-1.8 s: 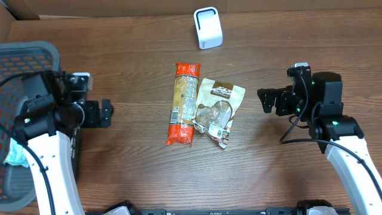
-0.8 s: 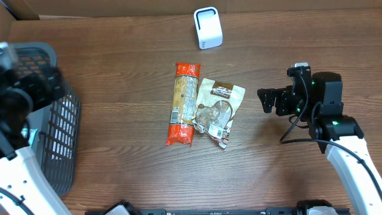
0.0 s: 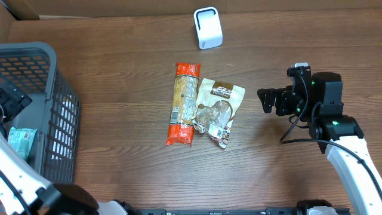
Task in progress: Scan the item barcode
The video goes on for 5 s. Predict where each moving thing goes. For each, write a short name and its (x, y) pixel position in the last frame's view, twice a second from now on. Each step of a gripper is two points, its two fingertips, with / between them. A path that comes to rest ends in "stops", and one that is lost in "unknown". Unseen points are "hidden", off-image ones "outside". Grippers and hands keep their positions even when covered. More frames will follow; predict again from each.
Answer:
white tube with gold cap: (62, 128) (62, 128) (62, 128) (60, 126) (50, 120) (39, 112) (25, 103) (27, 83) (82, 74) (141, 95) (146, 104)
robot's left gripper: outside/(26, 97) (26, 116)/(51, 99) (48, 125)/(68, 110) (60, 119)/(68, 114) (63, 118)/(65, 116) (39, 105)/(41, 104) (20, 90)/(20, 89) outside (87, 58)/(88, 58) (151, 84)/(151, 84) (157, 105)/(169, 104)

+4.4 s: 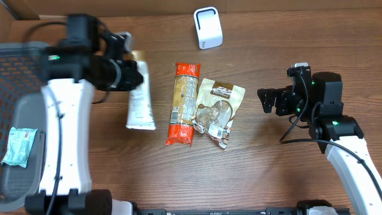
white tube with gold cap: (140, 93) (145, 102) (150, 112) (155, 120) stops
robot's left gripper: (142, 80)/(142, 80) (161, 105)/(165, 105) (153, 94)/(170, 93) (36, 71)/(71, 51) outside/(10, 105) (9, 139)/(37, 118) outside/(35, 123) (13, 142)/(45, 135) (6, 147)/(35, 140) (19, 146)/(24, 144) (35, 132)/(35, 132)

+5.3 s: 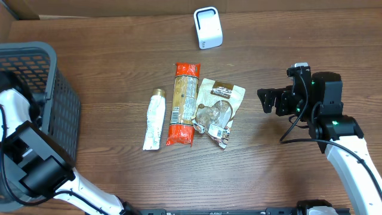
white tube with gold cap: (155, 120) (155, 120) (155, 120) (155, 120) (158, 121) (168, 122) (178, 123) (180, 124) stops
small teal packet: hidden (19, 93) (44, 50) (109, 71) (151, 88) (160, 99) (169, 109) (161, 117) (153, 124) stops
spaghetti pack with orange ends: (184, 104) (184, 104) (184, 104) (184, 104) (186, 104) (192, 104) (198, 105) (200, 105) stops
cream and brown food pouch: (218, 111) (218, 111) (218, 111) (218, 111) (220, 111) (224, 111) (229, 110) (233, 111) (237, 111) stops
robot's left gripper: (41, 125)/(42, 125) (22, 85)/(23, 85) (53, 46)/(53, 46) (155, 60)/(156, 60) (137, 88)/(137, 88) (144, 112)/(145, 112) (170, 106)/(170, 106) (170, 113)/(171, 113) (143, 114)/(171, 108) (144, 71)/(176, 69) (136, 88)/(172, 94)

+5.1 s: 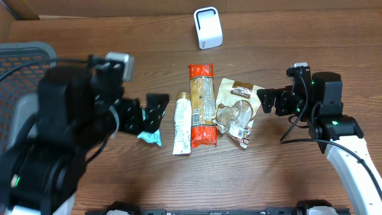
cream and brown food pouch: (238, 111) (238, 111) (238, 111) (238, 111) (236, 110) (229, 106) (232, 105) (272, 106) (270, 111) (272, 115) (272, 116)
robot's left gripper: (125, 95)/(163, 100) (95, 114)/(137, 110) stops
robot's right gripper: (258, 93)/(284, 88) (262, 105)/(282, 108) (257, 114)/(268, 120) (251, 114)/(261, 121) (230, 109)/(241, 115) (229, 113)/(230, 113) (236, 109)/(236, 109) (274, 112)/(274, 112) (260, 116)/(267, 125) (262, 106)/(286, 113) (234, 123)/(251, 118)

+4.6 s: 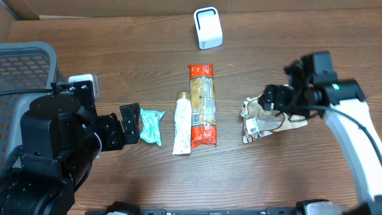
cream and brown food pouch: (272, 116) (272, 116) (272, 116) (272, 115) (271, 114) (271, 111) (270, 111) (264, 115) (261, 118) (257, 118) (250, 119)
robot's right gripper: (258, 102)/(282, 105) (234, 121)/(249, 116) (233, 98)/(250, 97) (242, 102)/(250, 101) (250, 95)/(250, 95) (262, 66)/(278, 75) (264, 83)/(282, 85) (274, 109)/(293, 118) (266, 109)/(284, 114) (259, 109)/(269, 110) (256, 113)/(259, 115)

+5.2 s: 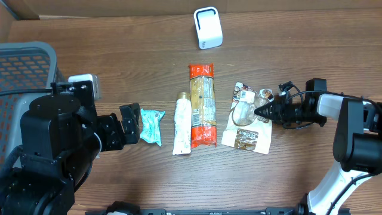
cream and brown food pouch: (249, 119) (252, 114) (256, 104) (247, 103) (238, 69) (236, 35) (234, 19) (235, 16) (230, 17) (232, 22) (269, 36)
robot's right gripper: (256, 114)/(258, 115) (259, 106)/(261, 108) (269, 86)/(270, 86) (252, 96)/(253, 95) (242, 59)/(245, 58) (237, 16)/(241, 14) (228, 11)/(230, 9) (230, 16)/(231, 14) (224, 19)/(224, 17) (228, 22)/(229, 21) (275, 24)/(275, 24)

